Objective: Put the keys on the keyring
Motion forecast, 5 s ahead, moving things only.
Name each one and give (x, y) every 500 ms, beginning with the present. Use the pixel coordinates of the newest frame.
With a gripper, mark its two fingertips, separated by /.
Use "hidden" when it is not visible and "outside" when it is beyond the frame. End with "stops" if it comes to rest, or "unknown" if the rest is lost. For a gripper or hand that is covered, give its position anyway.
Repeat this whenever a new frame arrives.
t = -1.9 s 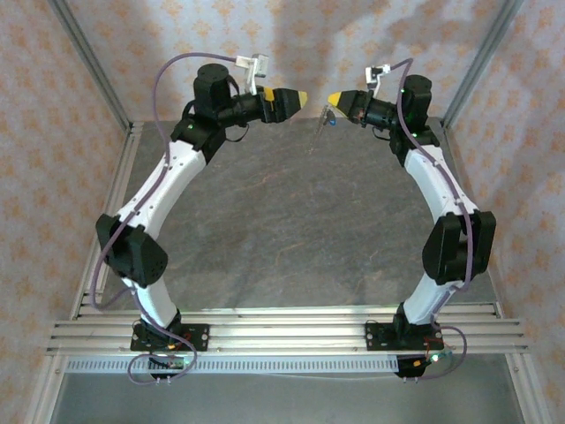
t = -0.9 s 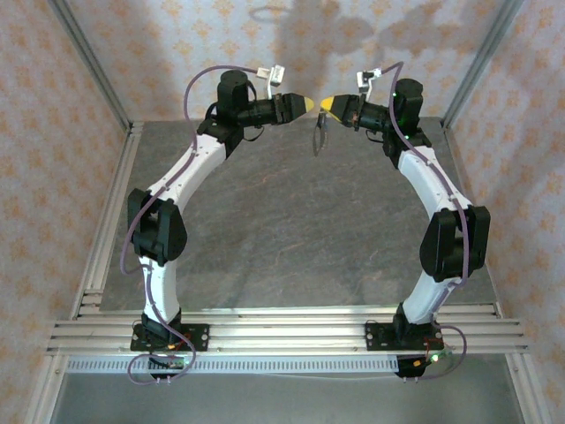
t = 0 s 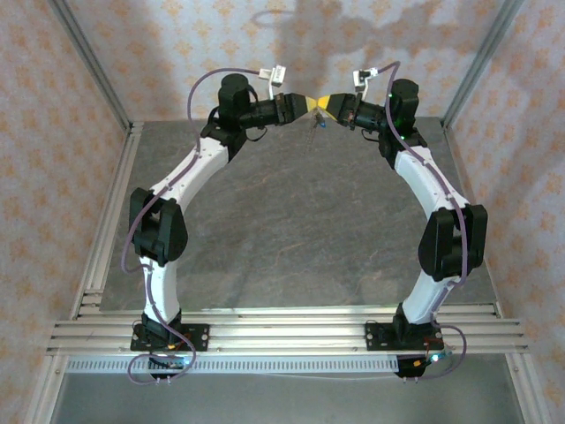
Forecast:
large metal keyring: (313, 132) (314, 135) (314, 136) (316, 135) (318, 133) (322, 129) (318, 125) (314, 125) (316, 123) stops
blue-headed key: (321, 121) (320, 124) (321, 124) (324, 122) (328, 118) (327, 116) (324, 112) stops
robot's left gripper: (311, 105)/(314, 103) (314, 108)/(316, 107) (316, 106)/(316, 106) (318, 112)/(318, 112) (320, 102)/(320, 102) (319, 97)/(319, 97) (319, 95)/(319, 95) (318, 92)/(318, 92) stops
robot's right gripper: (318, 103)/(318, 103) (318, 104)/(318, 104) (318, 105)/(318, 105) (322, 103)/(323, 106) (349, 105)/(350, 110) (338, 104)/(339, 108) (319, 111)/(320, 111) (343, 111)/(344, 113) (343, 93)/(343, 96) (331, 93)/(330, 96) (328, 101)/(327, 103)

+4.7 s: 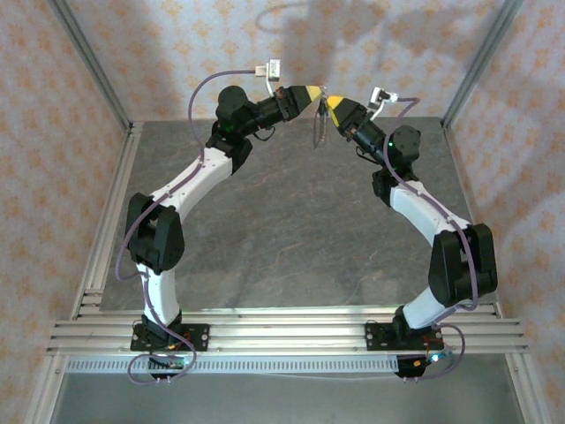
large metal keyring: (320, 123) (317, 121) (310, 118) (307, 117) (312, 119) (311, 118) (311, 120) (312, 121) (314, 123) stops
robot's right gripper: (329, 99)/(328, 101) (327, 101)/(327, 103) (324, 103)/(324, 103) (310, 110)/(310, 110) (335, 123)/(336, 124) (348, 92)/(350, 97) (325, 86)/(327, 90) (322, 82)/(322, 85) (322, 84)/(323, 88) (327, 89)/(327, 91) (325, 90)/(326, 92)

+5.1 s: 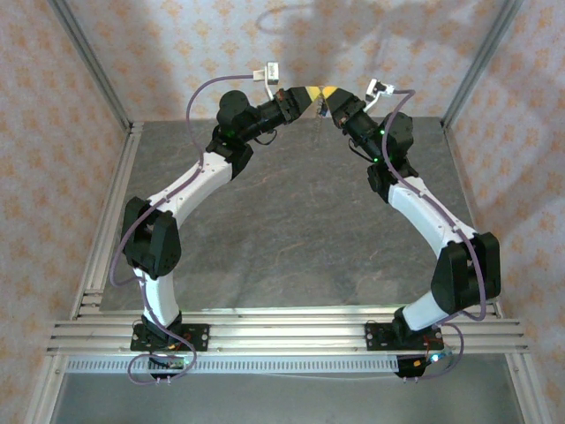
blue-headed key: (324, 110) (326, 107) (337, 108) (328, 109) (325, 107) stops
robot's left gripper: (317, 90)/(317, 90) (316, 93)/(317, 92) (297, 83)/(305, 79) (311, 98)/(316, 96) (310, 93)/(314, 91) (311, 91)/(314, 89) (313, 90)/(315, 88) (318, 91)/(319, 90) (311, 90)/(316, 88) (307, 88)/(312, 85) (315, 88)/(318, 86)
robot's right gripper: (325, 89)/(325, 91) (325, 91)/(325, 91) (337, 94)/(337, 94) (325, 95)/(325, 95) (324, 91)/(324, 91) stops

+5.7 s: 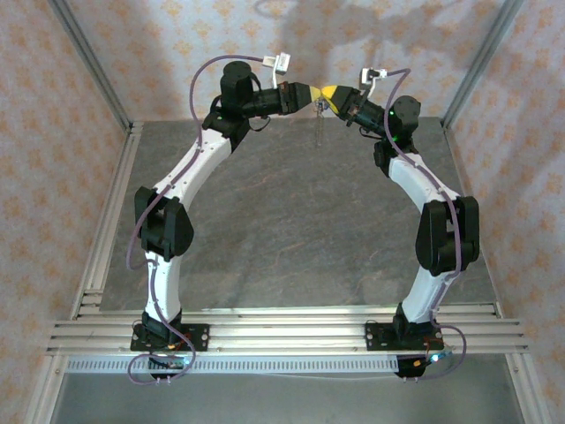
large metal keyring: (320, 123) (319, 123) (332, 123) (322, 123) (326, 126) (329, 127) (319, 123) (325, 122) (328, 128) (331, 130) (332, 131)
blue-headed key: (325, 105) (326, 104) (332, 110) (334, 110) (336, 111) (337, 112) (333, 113) (341, 112) (341, 115) stops
robot's left gripper: (317, 94)/(319, 93) (318, 93)/(318, 93) (325, 92)/(325, 92) (326, 94)/(326, 94) (328, 96)/(328, 96) (331, 97)/(331, 97) stops
robot's right gripper: (322, 91)/(322, 91) (323, 91)/(323, 91) (352, 102)/(352, 107) (333, 122)/(339, 125) (331, 120)/(340, 122) (334, 117)/(344, 118) (333, 119)/(333, 119) (324, 122)/(324, 122) (317, 127)/(317, 127) (348, 124)/(352, 125) (350, 109)/(352, 111)

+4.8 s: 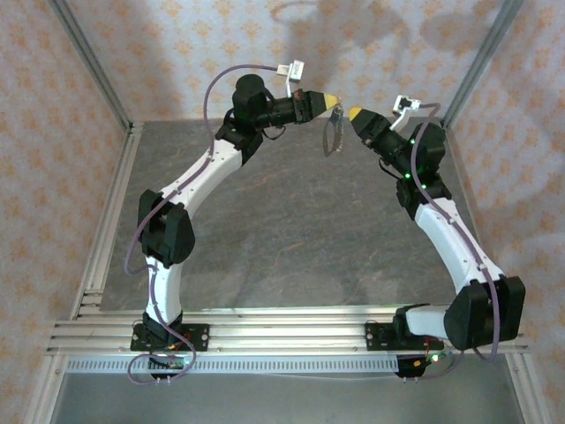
large metal keyring: (333, 132) (330, 129) (323, 124) (322, 124) (321, 125) (321, 126) (328, 127) (327, 130) (329, 134) (330, 135) (324, 131)
robot's left gripper: (334, 99)/(334, 99) (334, 98)/(334, 98) (330, 96)/(330, 96) (331, 98)/(331, 98) (328, 99)/(328, 99) (323, 95)/(323, 95) (326, 94)/(326, 94) (328, 97)/(328, 97) (332, 105)/(332, 105) stops
robot's right gripper: (351, 111)/(354, 113) (348, 102)/(350, 104) (336, 102)/(336, 102) (336, 101)/(338, 105) (364, 89)/(367, 97) (369, 85)/(372, 97) (351, 94)/(352, 106) (346, 117)/(350, 127) (355, 119)/(357, 124) (351, 118)/(352, 122) (334, 118)/(334, 119)

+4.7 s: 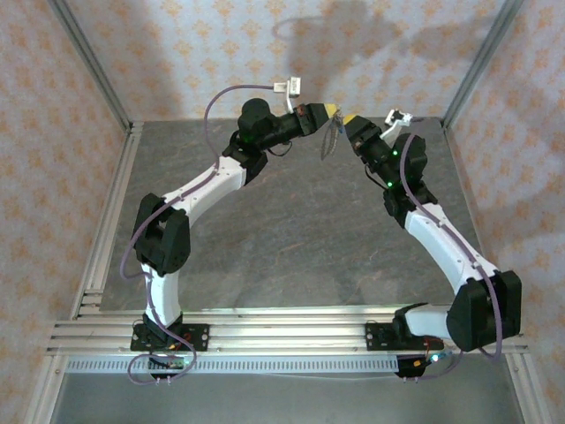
large metal keyring: (330, 136) (321, 128) (323, 128) (325, 127) (326, 127) (326, 129) (328, 129) (330, 126) (333, 119) stops
blue-headed key: (341, 125) (336, 121) (336, 120) (336, 119) (336, 118) (336, 117) (335, 115) (336, 110) (338, 105) stops
robot's left gripper: (333, 107)/(333, 107) (332, 105)/(332, 105) (332, 105)/(332, 105) (331, 99)/(331, 99) (330, 99)/(330, 99) (329, 98)/(329, 98) (329, 97)/(329, 97) (321, 98)/(326, 94) (315, 78)/(321, 77) (319, 95)/(324, 93) (324, 93)/(328, 92)
robot's right gripper: (346, 118)/(348, 121) (331, 119)/(331, 120) (356, 118)/(357, 122) (353, 96)/(354, 102) (342, 91)/(342, 97) (338, 92)/(338, 96) (334, 94)/(334, 94) (339, 93)/(339, 93) (332, 90)/(332, 90) stops

